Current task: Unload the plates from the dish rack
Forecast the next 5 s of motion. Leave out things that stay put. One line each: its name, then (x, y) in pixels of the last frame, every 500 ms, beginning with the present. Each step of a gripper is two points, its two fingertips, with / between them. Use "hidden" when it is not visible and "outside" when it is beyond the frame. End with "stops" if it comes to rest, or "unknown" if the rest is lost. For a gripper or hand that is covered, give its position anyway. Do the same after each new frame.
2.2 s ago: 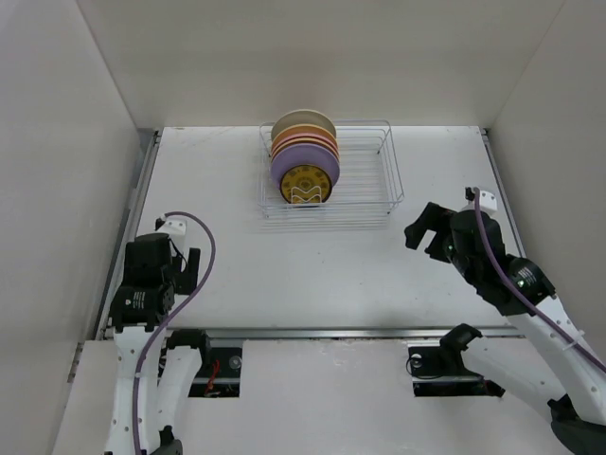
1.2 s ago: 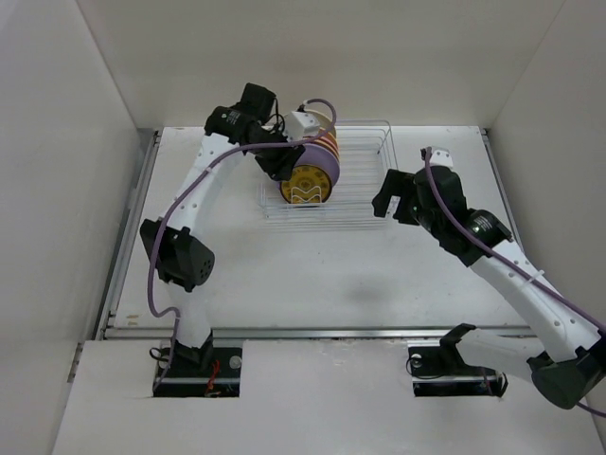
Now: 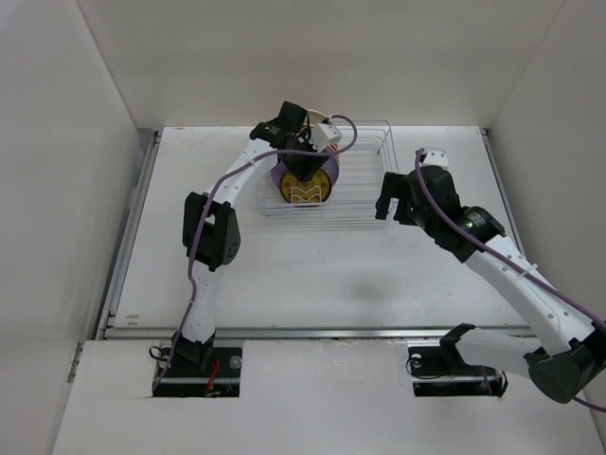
small yellow patterned plate: (306, 186) (305, 171) (306, 152) (296, 233) (286, 269) (277, 274) stops
robot's left gripper: (302, 165)/(310, 178) (303, 165)/(305, 168) (292, 138)/(294, 141) (288, 223)/(290, 224) (265, 261)/(268, 261) (259, 264)/(262, 264) (243, 259)/(255, 259) (228, 228)/(242, 230) (221, 227)/(236, 228) stops
robot's right gripper: (379, 203)/(413, 206) (379, 204)/(413, 207) (379, 202)/(414, 205) (395, 142)/(424, 151) (395, 159)/(414, 162) (402, 170)/(405, 171) (386, 172)/(412, 178) (336, 162)/(360, 152) (324, 156)/(333, 150) (324, 154)/(330, 150) (327, 158)/(327, 158)

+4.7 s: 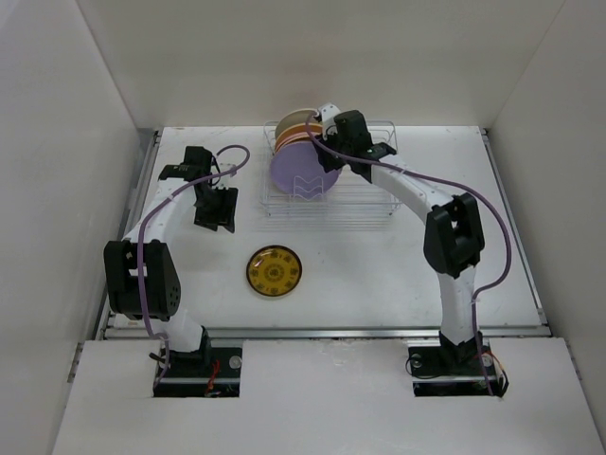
purple plate: (304, 169) (300, 161) (300, 132) (315, 176) (341, 258) (346, 266) stops
robot's left gripper: (218, 228)/(233, 230) (217, 228)/(233, 230) (216, 228)/(232, 230) (215, 220)/(231, 222) (242, 160)/(256, 167) (272, 155)/(284, 165) (273, 150)/(281, 156) (274, 153)/(276, 155) (271, 153)/(276, 157) (275, 149)/(280, 152) (275, 153)/(282, 158)
robot's right gripper: (320, 160)/(331, 154) (328, 157)/(329, 156) (334, 134)/(335, 134) (344, 170)/(345, 169) (378, 277)/(379, 277) (374, 277)/(381, 278) (370, 271)/(388, 276) (371, 270)/(390, 273) stops

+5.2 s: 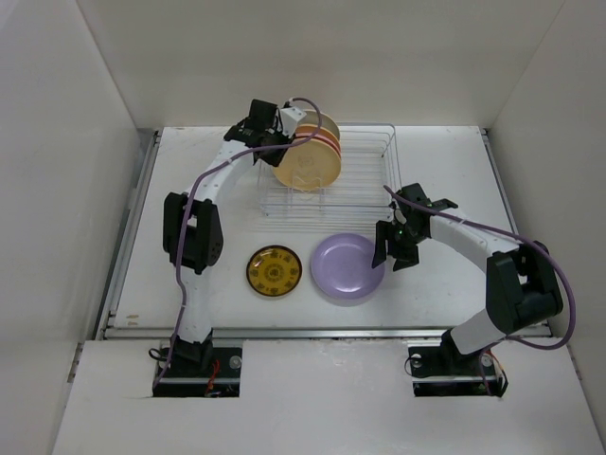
light orange plate: (307, 164) (307, 159) (305, 155) (310, 156) (328, 209) (344, 257) (347, 266) (343, 270) stops
robot's left gripper: (275, 155)/(281, 159) (274, 156)/(277, 158) (271, 144)/(274, 146) (276, 151)/(279, 152) (282, 177)/(285, 179) (317, 242)/(318, 244) (320, 241)/(323, 244) (316, 234)/(326, 246) (241, 170)/(259, 175) (230, 181)/(248, 182) (240, 195)/(257, 193)
robot's right gripper: (373, 266)/(392, 269) (373, 266)/(393, 269) (374, 266)/(394, 269) (375, 263)/(394, 266) (392, 225)/(414, 231) (417, 211)/(439, 222) (419, 217)/(441, 228) (410, 218)/(434, 226) (362, 148)/(385, 147) (323, 152)/(340, 144) (327, 148)/(333, 145)

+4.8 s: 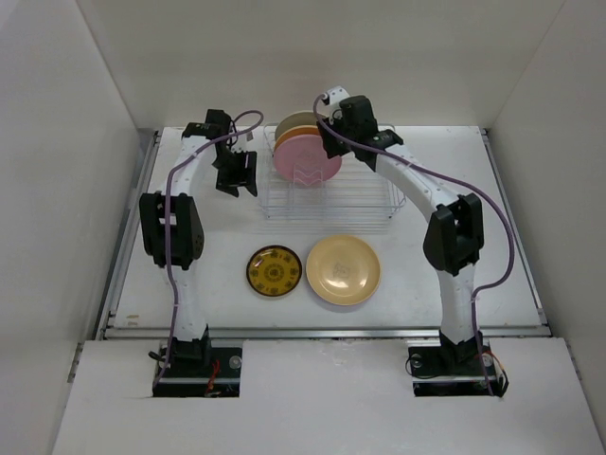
pink plate: (307, 159) (306, 157) (305, 145) (308, 135) (324, 199) (338, 263) (342, 269) stops
robot's left gripper: (239, 195)/(256, 194) (247, 194)/(256, 193) (255, 202)/(260, 201) (252, 204)/(259, 202) (244, 195)/(256, 194) (237, 186)/(251, 186) (231, 168)/(248, 170) (265, 143)/(280, 153) (273, 137)/(282, 143) stops
robot's right gripper: (325, 146)/(338, 139) (333, 147)/(335, 145) (336, 137)/(338, 136) (343, 121)/(343, 121) (358, 177)/(358, 177) (373, 258)/(373, 258) (363, 261)/(387, 258) (358, 233)/(384, 230) (360, 229)/(385, 226) stops

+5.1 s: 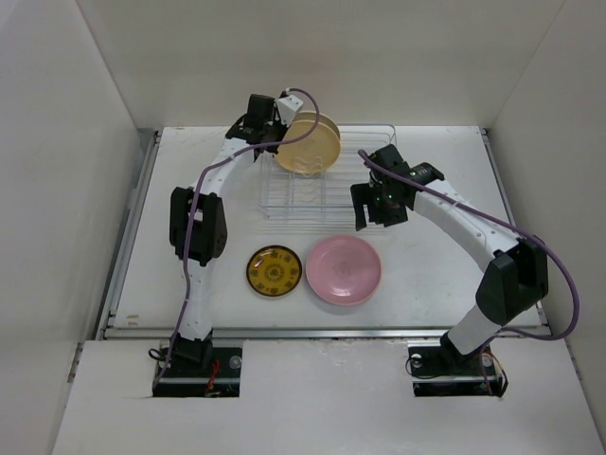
light orange plate: (307, 147) (306, 137) (309, 141) (319, 164) (334, 223) (343, 265) stops
robot's left gripper: (276, 140)/(278, 142) (272, 133)/(275, 134) (274, 136)/(276, 137) (283, 156)/(286, 157) (313, 229)/(314, 231) (310, 241)/(316, 247) (309, 229)/(319, 237) (269, 219)/(279, 224) (213, 207)/(228, 210) (205, 213)/(223, 216) (205, 213)/(223, 217)
robot's right gripper: (358, 228)/(384, 225) (358, 228)/(384, 225) (359, 228)/(385, 225) (372, 195)/(401, 195) (395, 186)/(425, 193) (398, 193)/(427, 200) (392, 192)/(421, 198) (365, 199)/(391, 200) (330, 257)/(353, 250) (323, 271)/(345, 262) (325, 267)/(348, 259)

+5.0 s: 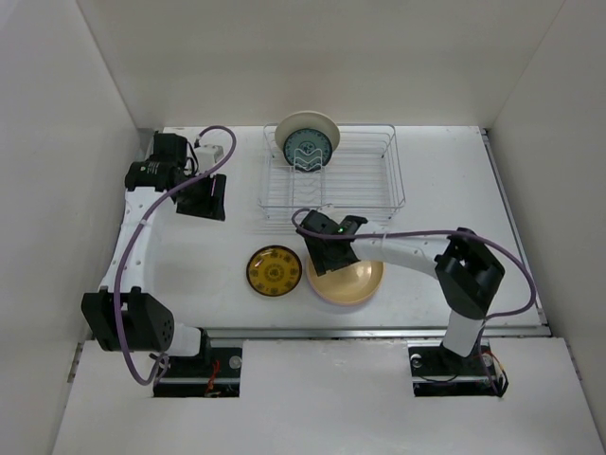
small teal patterned plate: (308, 150) (308, 150) (308, 150) (304, 148) (300, 140) (303, 130) (293, 142) (281, 208) (275, 259) (274, 269) (274, 269)
white wire dish rack: (331, 173) (331, 173) (331, 173) (331, 173) (328, 175) (319, 180) stops
robot's left gripper: (205, 214)/(223, 217) (201, 213)/(220, 217) (194, 203)/(214, 205) (193, 208)/(212, 210) (192, 210)/(212, 211) (193, 210)/(212, 212) (201, 180)/(220, 180) (223, 159)/(239, 157) (248, 164)/(262, 162) (255, 175)/(258, 175) (256, 181)/(259, 181)
robot's right gripper: (326, 268)/(348, 260) (310, 167)/(338, 157) (312, 147)/(332, 136) (307, 139)/(325, 131) (316, 143)/(318, 142) (324, 133)/(324, 133) (316, 129)/(317, 129) (303, 219)/(303, 218) (296, 255)/(296, 255) (289, 260)/(301, 251) (280, 210)/(294, 199)

